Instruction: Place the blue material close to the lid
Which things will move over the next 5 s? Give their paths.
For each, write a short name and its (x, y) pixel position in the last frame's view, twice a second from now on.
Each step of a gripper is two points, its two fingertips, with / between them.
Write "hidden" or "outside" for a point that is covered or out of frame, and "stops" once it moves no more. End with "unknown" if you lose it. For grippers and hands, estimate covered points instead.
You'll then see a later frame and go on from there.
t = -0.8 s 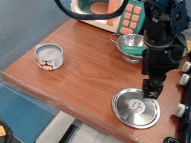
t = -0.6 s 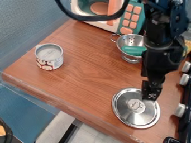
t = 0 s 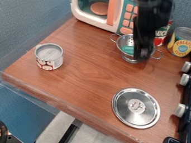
green toy cucumber: (135, 51) (135, 51) (135, 51) (134, 51) (134, 50) (136, 44) (124, 39) (105, 43) (88, 73) (85, 90) (85, 94)
black robot gripper: (141, 60)/(138, 45) (141, 50)/(137, 36) (138, 48)/(134, 34) (133, 56)/(128, 43) (132, 57)/(128, 48) (132, 51)/(130, 43) (118, 47)/(116, 39) (99, 52)/(98, 43) (80, 81)/(81, 72) (77, 99)/(78, 89) (79, 101)/(82, 85)

